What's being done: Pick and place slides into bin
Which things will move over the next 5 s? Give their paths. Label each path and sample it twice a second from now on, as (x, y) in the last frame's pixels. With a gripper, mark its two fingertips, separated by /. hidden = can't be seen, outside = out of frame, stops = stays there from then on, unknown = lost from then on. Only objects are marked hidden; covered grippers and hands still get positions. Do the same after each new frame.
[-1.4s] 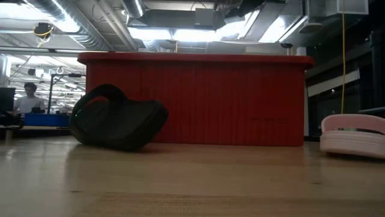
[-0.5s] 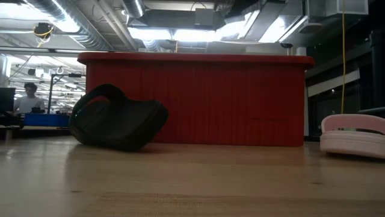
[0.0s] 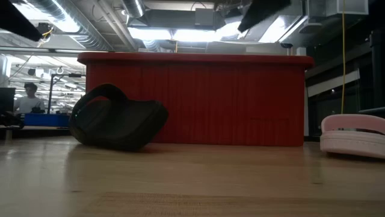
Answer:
black slide sandal: (119, 119) (119, 119) (119, 119) (119, 119) (119, 119) (119, 119) (119, 119) (119, 119) (119, 119) (100, 116) (73, 90)
left gripper: (37, 41)/(42, 36) (48, 62)/(53, 58) (59, 84)/(64, 80) (70, 105)/(75, 101) (72, 111)/(77, 107) (76, 106)/(81, 102) (84, 97)/(93, 93) (89, 107)/(108, 101) (90, 110)/(106, 105) (83, 103)/(90, 100) (77, 68)/(84, 66)
right gripper: (238, 29)/(241, 33) (234, 35)/(238, 39) (230, 41)/(234, 45) (226, 47)/(230, 51) (226, 47)/(230, 51) (226, 47)/(230, 51) (229, 50)/(234, 54) (233, 54)/(238, 58) (233, 54)/(238, 58) (232, 54)/(237, 57) (223, 46)/(228, 50)

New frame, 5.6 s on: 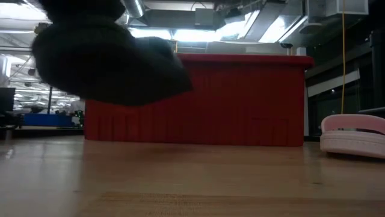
black slide sandal: (109, 63) (132, 54) (154, 45) (169, 40) (175, 40) (175, 41) (175, 42) (177, 43) (188, 40) (196, 33) (200, 29)
left gripper: (109, 43)/(117, 42) (130, 38)/(137, 37) (151, 32)/(158, 31) (165, 28)/(172, 28) (168, 29)/(176, 28) (168, 30)/(175, 30) (167, 32)/(174, 31) (165, 33)/(175, 32) (156, 29)/(173, 24) (145, 20)/(168, 14) (134, 14)/(165, 7)
right gripper: outside outside outside outside (188, 4)/(194, 9) (185, 10)/(193, 15) (182, 18)/(192, 22) (180, 24)/(190, 27) (188, 22)/(194, 24) (195, 15)/(202, 17) (199, 10)/(206, 12)

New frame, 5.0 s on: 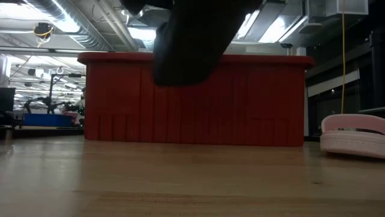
black slide sandal: (200, 29) (174, 9) (187, 1) (200, 7) (202, 8) (198, 7) (195, 6) (194, 6) (199, 12) (205, 29) (212, 55)
right gripper: (199, 10)/(206, 12) outside outside outside outside outside outside outside outside (202, 26)/(208, 28) (209, 52)/(215, 54)

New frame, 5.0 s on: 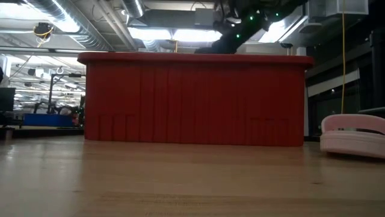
right gripper: (209, 52)/(215, 54) (211, 59)/(217, 61) (223, 82)/(229, 84) (224, 93)/(230, 95) (224, 100)/(232, 102) (221, 102)/(235, 104) (219, 103)/(237, 106) (219, 95)/(238, 97) (223, 78)/(241, 81) (222, 60)/(233, 63) (224, 41)/(228, 44)

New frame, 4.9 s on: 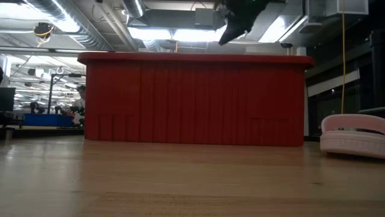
right gripper: (218, 43)/(223, 46) (247, 36)/(251, 39) (290, 33)/(295, 36) (319, 53)/(326, 55) (346, 72)/(355, 74) (360, 98)/(375, 99) (362, 109)/(384, 110) (362, 108)/(384, 108) (362, 113)/(384, 113) (362, 120)/(381, 120) (359, 121)/(370, 121)

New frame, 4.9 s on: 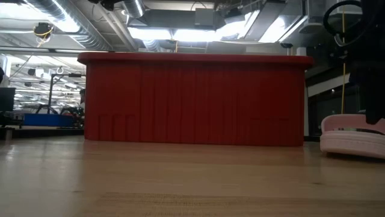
pink slide sandal: (359, 137) (353, 117) (348, 97) (333, 79) (290, 50) (243, 18) (220, 5) (218, 6) (217, 8) (214, 8) (209, 7)
right gripper: (361, 125)/(372, 124) (352, 107)/(362, 107) (344, 89)/(352, 89) (328, 70)/(336, 71) (288, 40)/(295, 41) outside outside outside outside outside outside

